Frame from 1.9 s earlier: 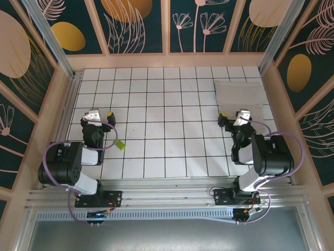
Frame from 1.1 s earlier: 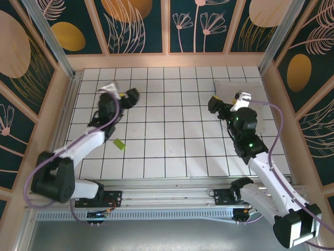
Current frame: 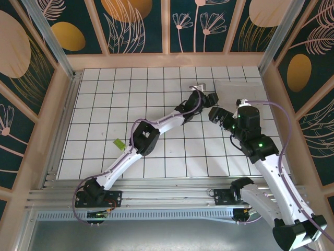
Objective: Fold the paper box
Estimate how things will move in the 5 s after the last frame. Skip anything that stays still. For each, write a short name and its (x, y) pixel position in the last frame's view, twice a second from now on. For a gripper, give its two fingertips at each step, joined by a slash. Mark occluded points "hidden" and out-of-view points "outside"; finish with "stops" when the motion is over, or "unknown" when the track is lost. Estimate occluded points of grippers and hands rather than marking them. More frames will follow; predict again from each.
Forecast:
white and blue paper box: (241, 106) (241, 106) (241, 106) (241, 106) (236, 107) (200, 116) (176, 122) (176, 122) (176, 123) (176, 120) (176, 116)
robot's left gripper: (209, 97)/(216, 96) (215, 97)/(215, 97) (201, 103)/(201, 103) (162, 93)/(172, 93) (142, 113)/(156, 116) (124, 113)/(140, 112) (127, 107)/(141, 103) (142, 101)/(152, 100) (151, 104)/(151, 104) (156, 89)/(156, 89) (159, 88)/(159, 88)
robot's right gripper: (213, 110)/(230, 118) (214, 110)/(231, 117) (223, 108)/(237, 116) (218, 94)/(230, 97) (216, 94)/(216, 94) (171, 92)/(171, 92) (160, 99)/(167, 101) (188, 101)/(195, 105) (189, 100)/(198, 104) (190, 89)/(203, 82) (187, 93)/(190, 88)

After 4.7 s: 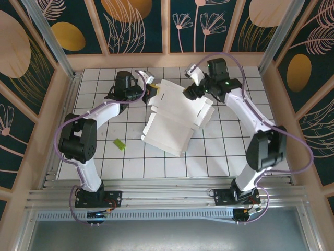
white and blue paper box: (176, 117) (176, 116) (175, 116) (176, 127) (176, 128) stops
robot's left gripper: (158, 88)/(158, 88) (159, 87)/(159, 87) (141, 87)/(151, 91) (146, 94)/(149, 90) (151, 96)/(152, 95) (157, 101)/(158, 101) (158, 104)/(161, 102) (159, 103)/(160, 102) (159, 103)/(161, 102) (161, 104)/(163, 103) (160, 104)/(163, 102)
robot's right gripper: (185, 91)/(193, 81) (188, 93)/(189, 92) (183, 95)/(183, 94) (183, 105)/(183, 104) (183, 106)/(183, 106) (181, 108)/(181, 108) (181, 109)/(181, 108) (179, 110)/(179, 109) (167, 114)/(175, 99) (172, 94)/(181, 91) (171, 106)/(175, 105)

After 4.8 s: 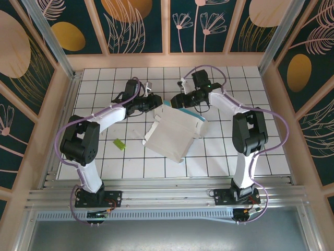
robot's left gripper: (161, 104)/(163, 103) (155, 109)/(162, 106) (147, 118)/(153, 116) (152, 121)/(158, 120) (157, 118)/(161, 117) (163, 118)/(166, 118) (154, 110)/(162, 111) (151, 102)/(157, 104) (156, 109)/(157, 109) (157, 110)/(158, 110) (160, 118)/(163, 118)

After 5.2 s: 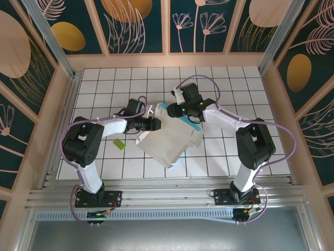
white and blue paper box: (169, 134) (169, 135) (169, 136) (168, 136) (167, 136) (166, 137) (164, 137) (165, 135) (163, 133) stops
robot's left gripper: (156, 126)/(161, 126) (144, 116)/(150, 116) (140, 104)/(145, 105) (149, 110)/(151, 112) (155, 111)/(157, 115) (158, 114)/(161, 118) (160, 113)/(162, 116) (162, 112)/(162, 113) (162, 110)/(162, 110) (162, 109)/(162, 109) (163, 107)/(165, 109)

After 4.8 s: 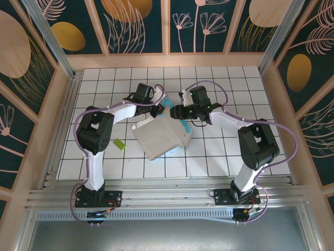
white and blue paper box: (162, 130) (165, 131) (163, 132) (161, 133) (162, 134) (163, 136) (164, 138) (166, 138) (166, 137) (166, 136) (168, 136)
robot's left gripper: (162, 108)/(162, 108) (162, 106)/(166, 109) (155, 97)/(163, 100) (159, 100)/(165, 99) (159, 103)/(163, 102) (158, 105)/(162, 104) (158, 107)/(162, 106) (154, 111)/(159, 109) (148, 113)/(156, 109) (151, 112)/(155, 110) (151, 112)/(156, 110)
robot's right gripper: (170, 114)/(175, 114) (173, 111)/(178, 109) (170, 114)/(176, 111) (164, 116)/(169, 113) (166, 106)/(175, 108) (182, 124)/(188, 132) (184, 128)/(190, 134) (185, 125)/(189, 130) (185, 121)/(190, 125) (185, 116)/(190, 119) (186, 115)/(193, 118)

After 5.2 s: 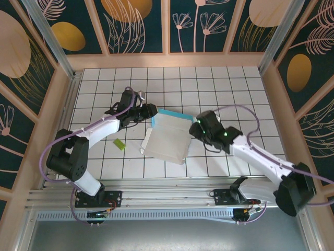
robot's left gripper: (151, 113)/(156, 111) (151, 113)/(156, 111) (151, 113)/(156, 112) (151, 114)/(156, 112) (151, 114)/(156, 112) (151, 114)/(156, 112) (151, 114)/(156, 112) (151, 114)/(156, 112) (151, 114)/(156, 113) (150, 115)/(155, 113) (142, 117)/(150, 115)
robot's right gripper: (193, 129)/(200, 133) (191, 138)/(196, 143) (190, 132)/(196, 137) (191, 129)/(195, 133) (186, 127)/(189, 130) (190, 126)/(196, 130) (200, 128)/(208, 128) (195, 127)/(199, 127) (191, 125)/(193, 126) (189, 119)/(191, 120) (187, 123)/(188, 123)

